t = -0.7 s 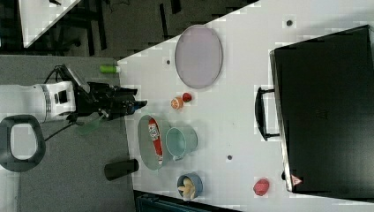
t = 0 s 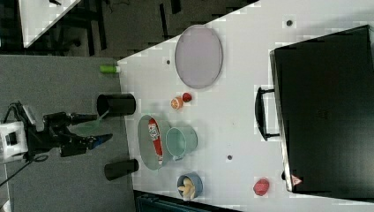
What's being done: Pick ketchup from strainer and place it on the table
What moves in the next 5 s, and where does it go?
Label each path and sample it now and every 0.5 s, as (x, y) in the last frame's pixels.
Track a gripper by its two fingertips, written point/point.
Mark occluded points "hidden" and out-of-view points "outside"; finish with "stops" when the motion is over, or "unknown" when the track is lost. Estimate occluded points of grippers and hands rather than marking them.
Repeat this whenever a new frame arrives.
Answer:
red ketchup bottle: (155, 139) (155, 139) (155, 139) (155, 139) (156, 140) (156, 140) (156, 140) (146, 142) (124, 139) (122, 120) (169, 100)
black robot gripper: (97, 117)/(112, 136) (105, 130)/(116, 141) (113, 142)/(120, 145) (132, 146)/(138, 144) (144, 143)/(150, 142) (149, 141)/(154, 139) (153, 139)/(158, 137) (146, 138)/(152, 137) (124, 136)/(132, 134) (122, 117)/(130, 116) (170, 98)/(179, 97)

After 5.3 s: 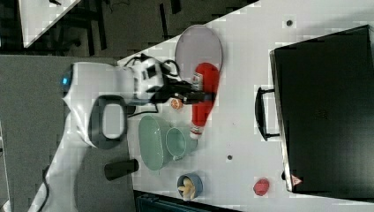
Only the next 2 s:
red ketchup bottle: (204, 97) (217, 108) (219, 113) (221, 118) (222, 121)
black robot gripper: (205, 97)/(214, 96) (218, 108)/(227, 108) (217, 111)/(225, 111) (215, 115)/(223, 115) (214, 117)/(223, 117)

